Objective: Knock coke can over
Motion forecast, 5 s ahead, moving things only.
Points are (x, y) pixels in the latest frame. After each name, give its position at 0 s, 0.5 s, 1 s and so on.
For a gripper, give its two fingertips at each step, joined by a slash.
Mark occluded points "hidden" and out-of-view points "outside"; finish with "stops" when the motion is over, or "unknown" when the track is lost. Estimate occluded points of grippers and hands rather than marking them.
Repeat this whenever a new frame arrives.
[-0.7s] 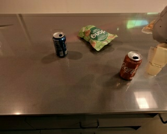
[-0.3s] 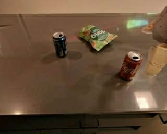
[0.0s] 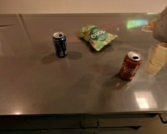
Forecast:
red Coca-Cola can: (131, 66) (131, 66) (131, 66) (131, 66) (131, 66) (131, 66) (131, 66) (131, 65) (130, 64) (128, 63) (126, 61)
robot gripper: (149, 73)/(143, 30) (149, 71)/(143, 28) (147, 71)/(142, 31) (145, 74)/(140, 35) (143, 77)/(139, 39) (141, 79)/(137, 43) (137, 79)/(134, 47) (132, 77)/(130, 50) (129, 72)/(128, 53) (126, 69)/(126, 54) (125, 67)/(123, 52)

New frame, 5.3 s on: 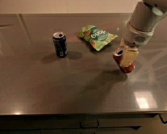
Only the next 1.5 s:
red Coca-Cola can: (124, 60) (121, 56) (118, 55) (116, 54)
robot gripper: (124, 66)/(121, 50) (121, 62)/(118, 47) (118, 60)/(116, 46) (117, 60)/(114, 46)

